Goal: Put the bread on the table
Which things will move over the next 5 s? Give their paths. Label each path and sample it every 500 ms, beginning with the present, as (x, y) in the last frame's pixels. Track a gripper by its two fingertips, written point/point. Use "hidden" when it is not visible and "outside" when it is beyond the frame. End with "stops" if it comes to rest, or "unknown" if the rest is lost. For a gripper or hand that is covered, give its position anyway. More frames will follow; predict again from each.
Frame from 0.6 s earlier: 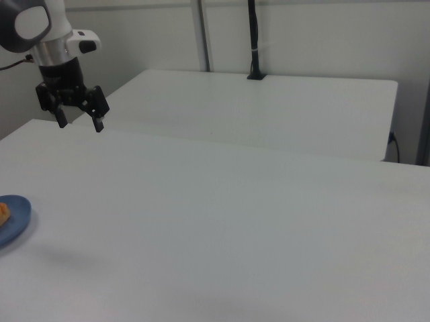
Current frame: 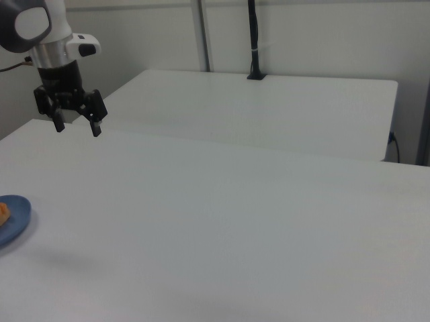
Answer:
golden bread roll: (1, 215) (1, 215) (1, 215) (1, 215) (1, 215) (1, 215) (1, 215) (2, 214) (14, 200) (35, 177) (56, 155)
gripper: (98, 135)/(65, 131) (78, 146)/(44, 142) (24, 160)/outside outside outside outside (3, 220)/outside outside (2, 201)/outside (24, 161)/(14, 159) (63, 148)/(53, 146)

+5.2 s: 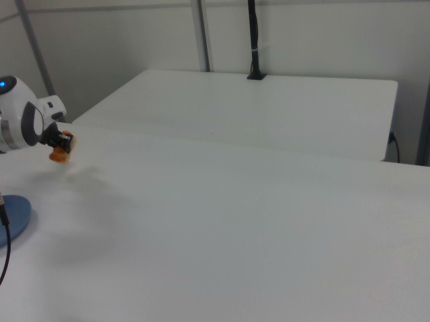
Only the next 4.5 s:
golden bread roll: (63, 147) (64, 156) (65, 159) stops
gripper: (70, 150)/(60, 148) (70, 159)/(60, 158) (76, 161)/(55, 159) (75, 150)/(51, 148) (76, 132)/(51, 129) (61, 124)/(35, 117) (57, 134)/(34, 125) (71, 140)/(48, 130) (100, 135)/(73, 127) (113, 132)/(82, 125)

